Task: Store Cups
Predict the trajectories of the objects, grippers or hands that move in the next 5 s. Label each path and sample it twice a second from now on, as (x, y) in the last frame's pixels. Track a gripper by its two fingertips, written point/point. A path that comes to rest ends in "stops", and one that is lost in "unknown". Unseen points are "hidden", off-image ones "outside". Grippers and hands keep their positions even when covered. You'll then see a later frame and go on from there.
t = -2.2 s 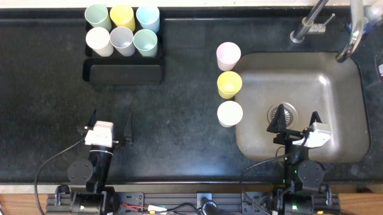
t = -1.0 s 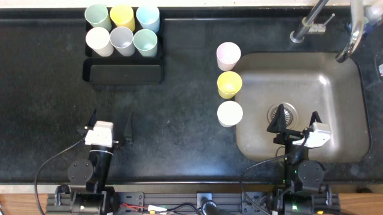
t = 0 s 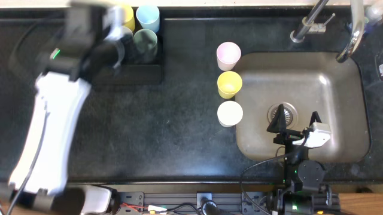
pink cup: (229, 56) (229, 56) (229, 56) (229, 56) (228, 56) (223, 54) (168, 43) (95, 45) (91, 67) (88, 62) (90, 62)
robot's left gripper: (128, 49)/(159, 44) (188, 60)/(219, 58) (205, 57)/(235, 52) (201, 59)/(230, 54) (199, 62)/(227, 57) (213, 58)/(214, 58) (162, 32)/(162, 32) (82, 64)/(82, 64) (78, 78)/(78, 78) (77, 74)/(78, 74) (81, 73)/(81, 73)

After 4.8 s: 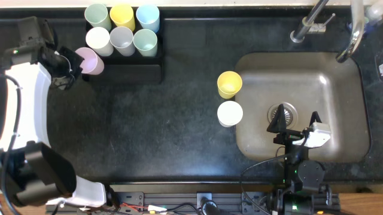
yellow cup: (229, 85) (229, 85) (229, 85) (229, 85) (229, 85) (229, 85) (229, 85) (229, 85) (227, 84) (189, 51) (119, 58)
robot's left gripper: (79, 72)/(79, 72) (82, 73)/(82, 73) (84, 75)/(84, 75) (79, 84)/(90, 67) (70, 82)/(87, 56) (174, 71)/(205, 67) (207, 85)/(237, 87) (199, 86)/(227, 85) (211, 87)/(218, 86) (173, 52)/(174, 52) (105, 65)/(106, 65)

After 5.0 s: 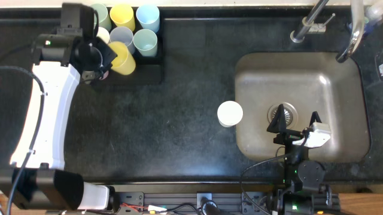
yellow cup: (119, 58) (115, 64) (115, 61) (116, 62) (117, 63) (122, 63) (124, 64) stops
robot's left gripper: (105, 65)/(106, 65) (103, 71)/(103, 71) (104, 69)/(104, 69) (105, 68)/(105, 68) (106, 68)/(106, 68) (113, 69)/(113, 69) (112, 71)/(112, 71) (103, 84)/(122, 63) (95, 75)/(114, 51) (59, 114)/(90, 92) (73, 109)/(107, 105)

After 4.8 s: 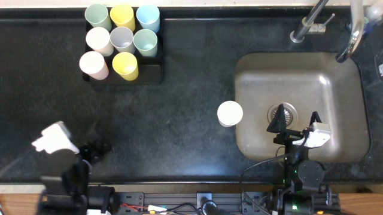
robot's left gripper: (69, 138)/(97, 122) (90, 102)/(126, 108) (103, 108)/(135, 116) stops
robot's right gripper: (282, 105)/(313, 111) (282, 105)/(313, 111) (282, 105)/(313, 111) (282, 105)/(313, 111) (282, 105)/(313, 111) (291, 107)/(326, 114) (263, 102)/(299, 99) (240, 116)/(267, 101) (233, 113)/(256, 97) (232, 109)/(253, 96) (239, 104)/(239, 104)

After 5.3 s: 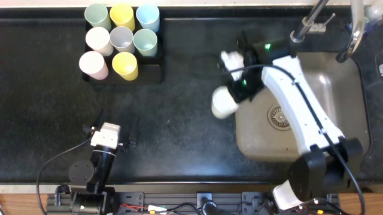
white cup: (226, 102) (175, 57) (162, 57) (157, 59) (152, 61) (153, 64) (152, 63) (152, 64) (153, 66) (148, 65) (148, 65)
robot's right gripper: (235, 93)/(235, 93) (186, 51)/(186, 51) (173, 49)/(173, 49) (167, 51)/(167, 51) (162, 55)/(162, 55) (162, 59)/(162, 59) (162, 58)/(162, 58) (162, 59)/(162, 59) (162, 60)/(162, 60) (154, 69)/(174, 51) (155, 45)/(177, 25)

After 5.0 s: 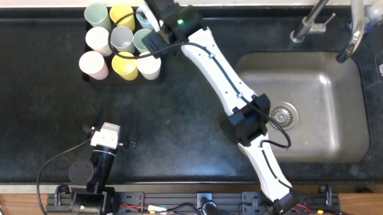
robot's left gripper: (104, 108)/(135, 117) (104, 108)/(135, 117) (104, 108)/(135, 117) (103, 108)/(135, 117) (103, 108)/(135, 117) (103, 108)/(135, 117) (103, 108)/(135, 117) (103, 108)/(135, 117) (104, 108)/(135, 117) (102, 108)/(134, 116) (93, 111)/(125, 112)
robot's right gripper: (155, 45)/(177, 25) (210, 25)/(242, 7) (292, 48)/(339, 39) (288, 107)/(327, 110) (263, 127)/(296, 123) (262, 110)/(295, 106) (261, 110)/(294, 106) (259, 110)/(292, 106) stops

